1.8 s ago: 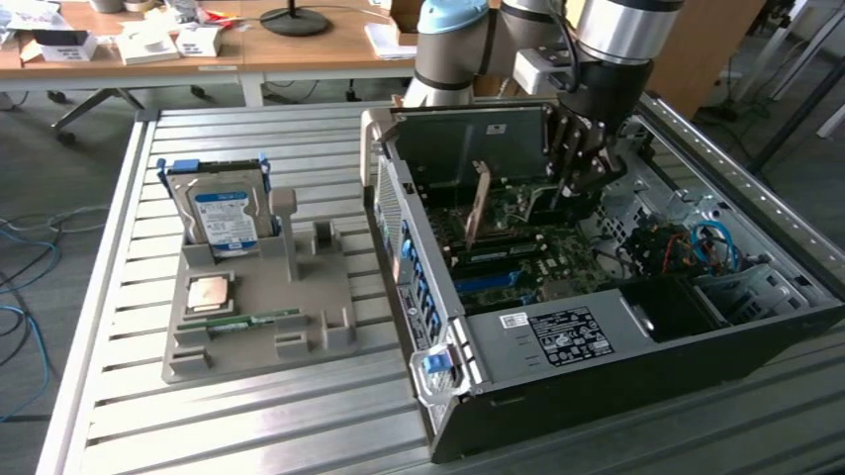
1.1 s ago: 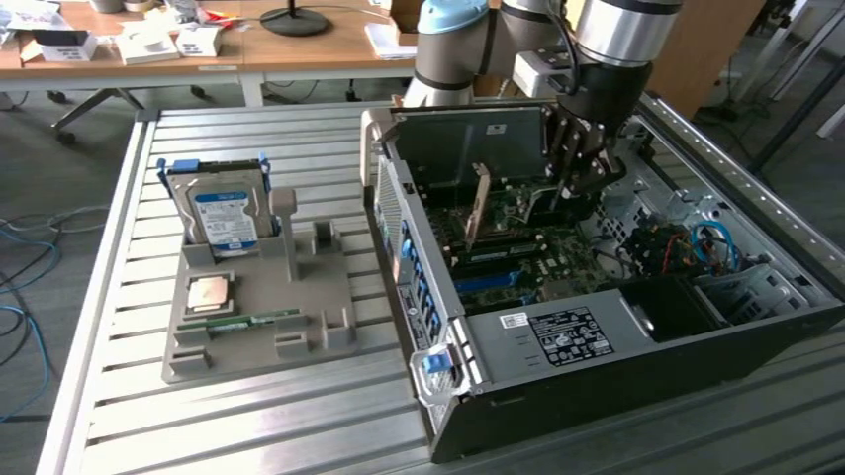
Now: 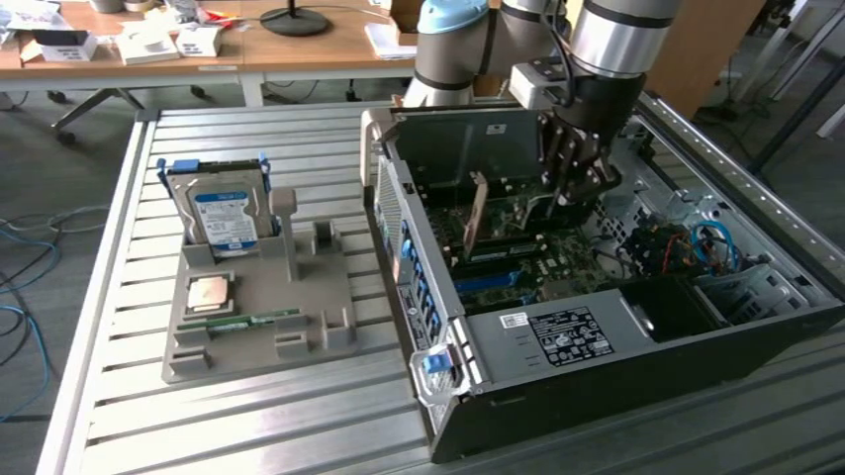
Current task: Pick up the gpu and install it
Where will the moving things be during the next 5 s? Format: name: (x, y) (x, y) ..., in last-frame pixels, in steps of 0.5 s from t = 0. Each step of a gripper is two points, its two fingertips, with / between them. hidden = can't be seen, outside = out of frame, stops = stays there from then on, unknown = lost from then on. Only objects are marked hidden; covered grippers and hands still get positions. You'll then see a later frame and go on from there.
graphics card with metal bracket: (528, 216) (527, 219) (526, 221) (524, 223) (522, 224) (521, 225) (520, 226) (519, 228) stops
gripper: (548, 200)/(554, 210) (547, 203)/(553, 212) (546, 205)/(552, 214) (543, 207)/(549, 216) (539, 208)/(545, 217) (539, 209)/(545, 218) (538, 210)/(544, 219) (537, 212)/(543, 221) stops

